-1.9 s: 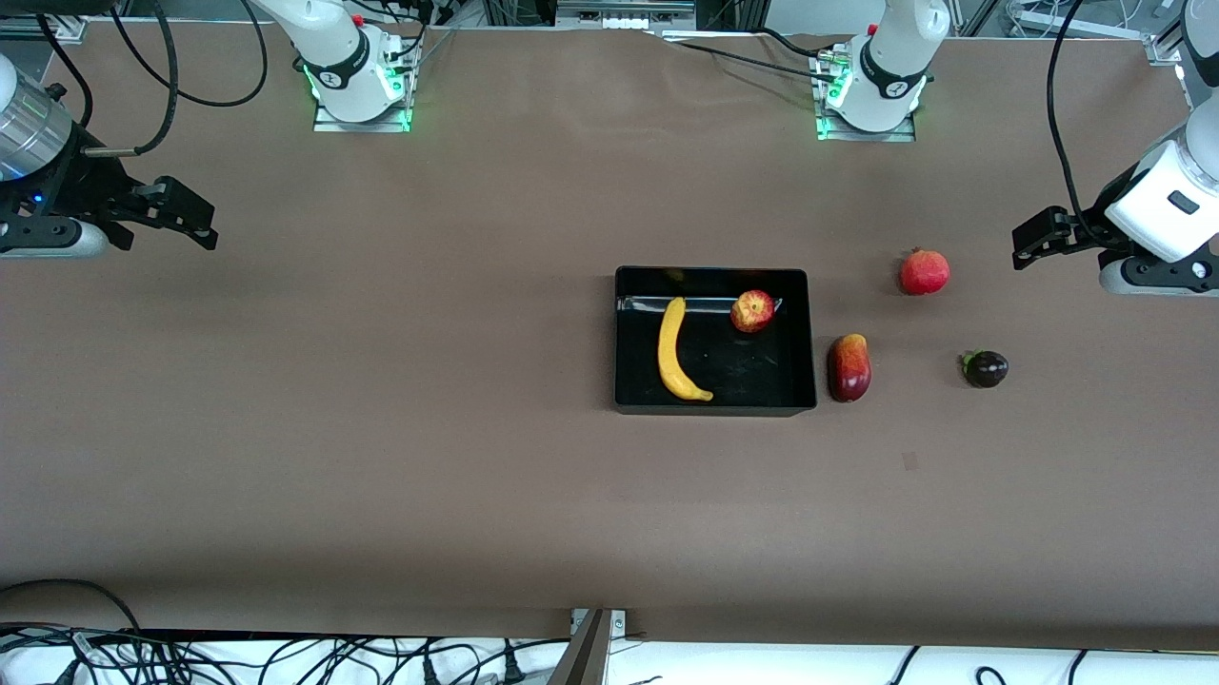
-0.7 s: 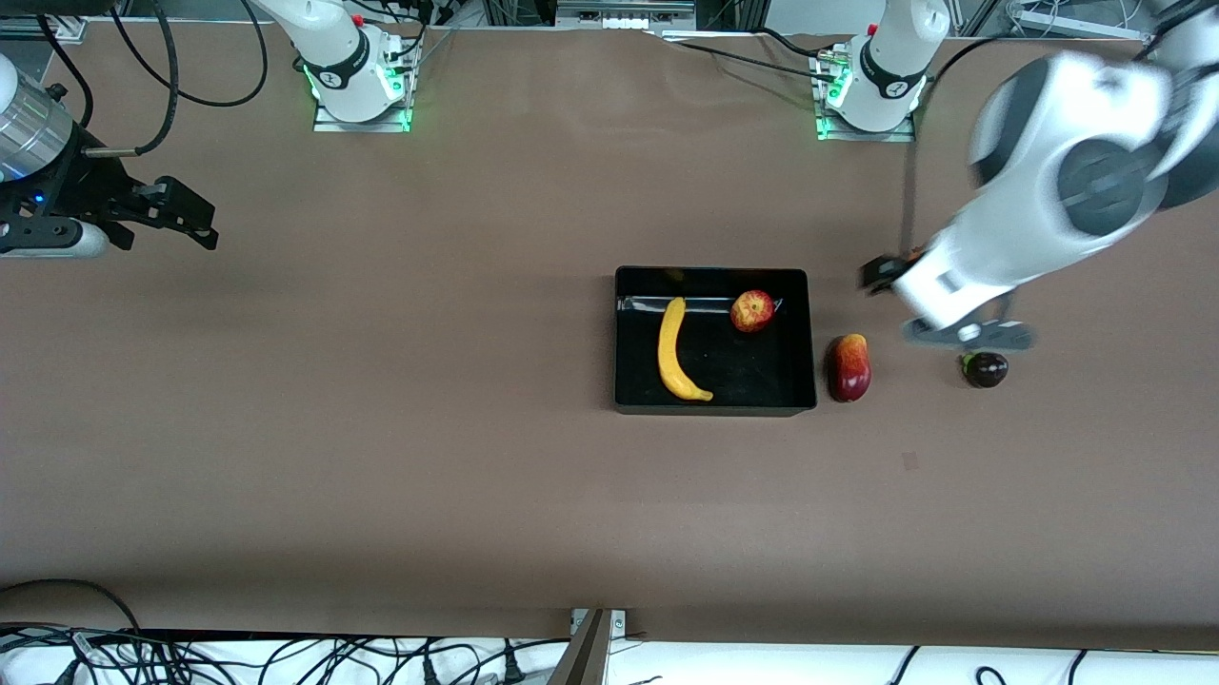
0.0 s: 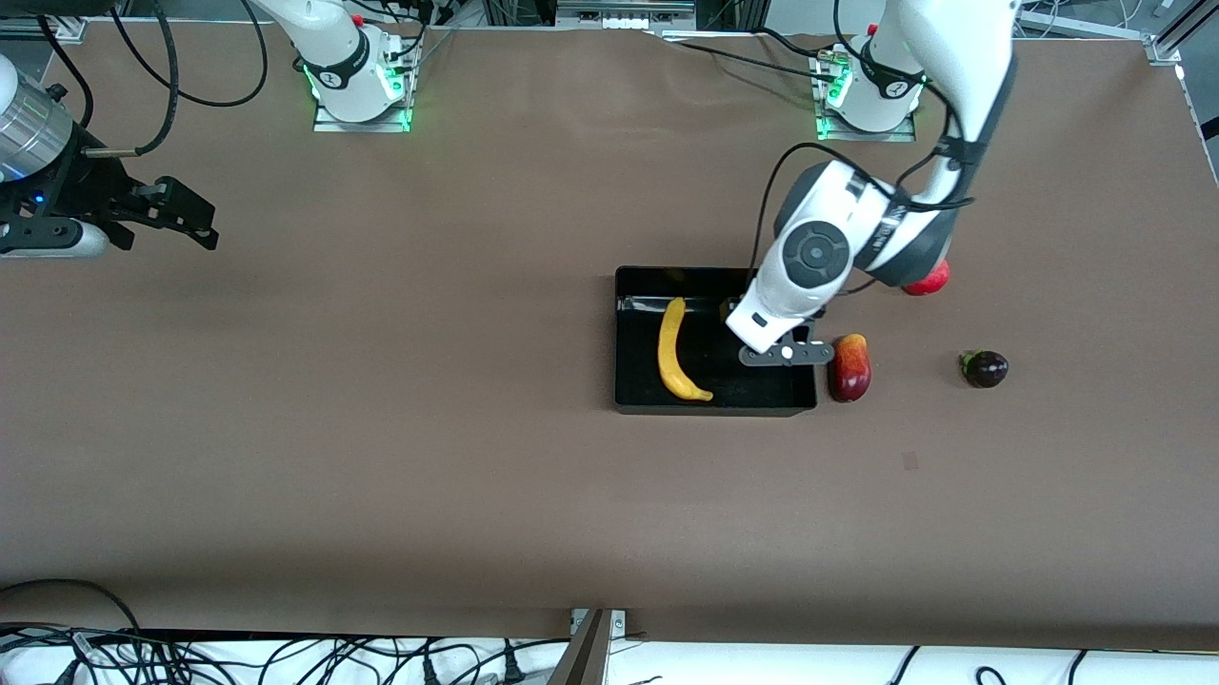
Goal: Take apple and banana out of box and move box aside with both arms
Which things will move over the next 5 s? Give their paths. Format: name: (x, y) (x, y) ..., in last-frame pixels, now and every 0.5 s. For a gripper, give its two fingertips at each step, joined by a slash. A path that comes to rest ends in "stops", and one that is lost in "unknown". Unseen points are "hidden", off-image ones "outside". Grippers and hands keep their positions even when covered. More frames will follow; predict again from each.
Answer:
robot's left gripper: (738, 319)/(792, 317) (728, 309)/(776, 304) (730, 309)/(764, 305) (778, 286)/(818, 283) (834, 256)/(871, 258) (828, 256)/(862, 260) (833, 266)/(885, 271) (765, 293)/(822, 300) (664, 315)/(716, 321) (650, 330)/(698, 334) (660, 331)/(683, 333)

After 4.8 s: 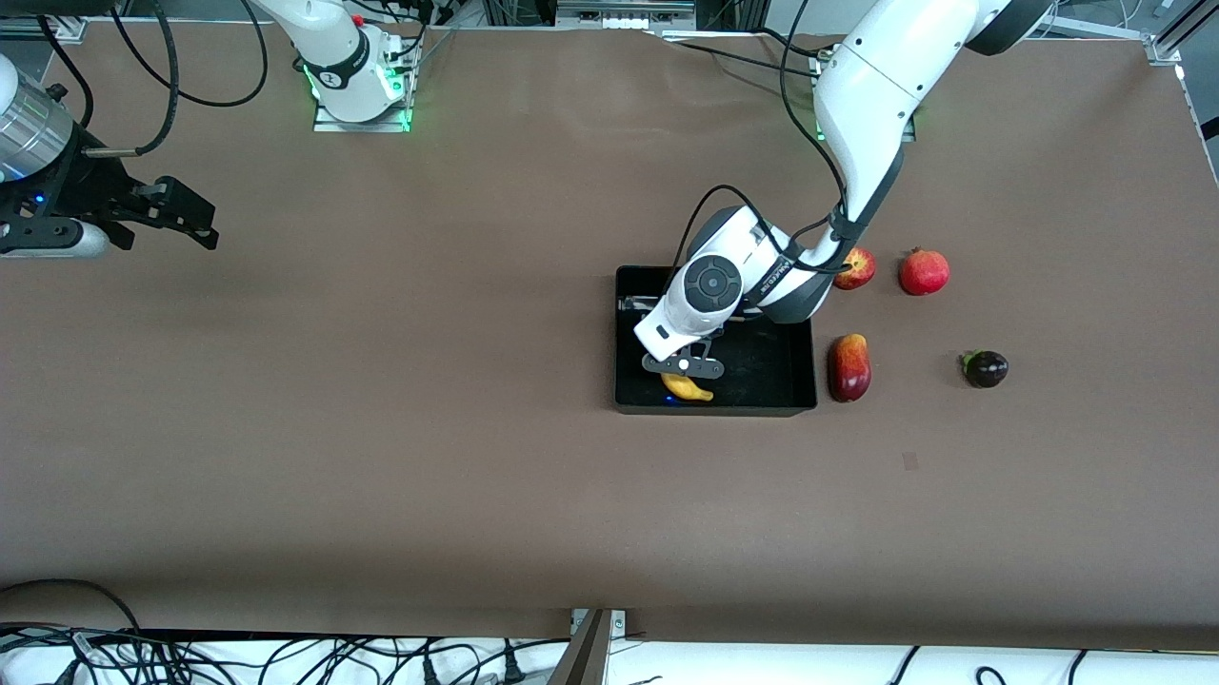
yellow banana: (678, 352) (694, 354) (812, 369) (926, 384) (928, 396) stops
robot's left gripper: (654, 329)/(690, 333) (666, 338)/(684, 340) (747, 348)/(769, 349) (907, 353)/(928, 360) (912, 367)/(932, 375) (906, 368)/(956, 388) (955, 364)/(1022, 389) (988, 280)/(1064, 297) (1030, 289)/(1109, 293) (1015, 269)/(1093, 273) (1009, 262)/(1086, 267)

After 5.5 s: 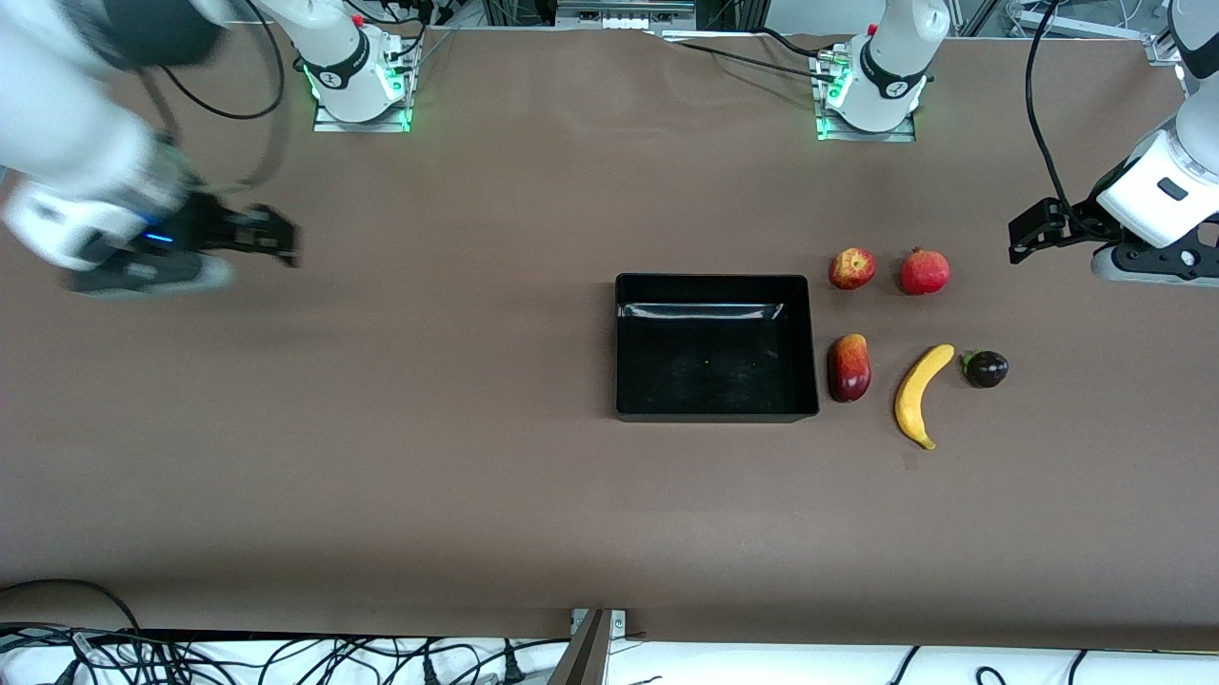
black plastic box: (716, 346) (716, 346) (716, 346) (716, 346) (707, 356) (644, 384) (524, 403) (390, 404) (355, 390) stops
robot's left gripper: (1014, 257)/(1090, 261) (1012, 255)/(1088, 259) (1014, 254)/(1090, 258) (1004, 250)/(1081, 255) stops
robot's right gripper: (215, 268)/(288, 261) (399, 301)/(460, 291) (563, 305)/(616, 309) (589, 314)/(636, 319) (610, 319)/(622, 320) (571, 337)/(573, 337) (416, 380)/(419, 380) (291, 374)/(294, 374) (280, 359)/(284, 359) (234, 365)/(279, 361) (152, 300)/(217, 291)

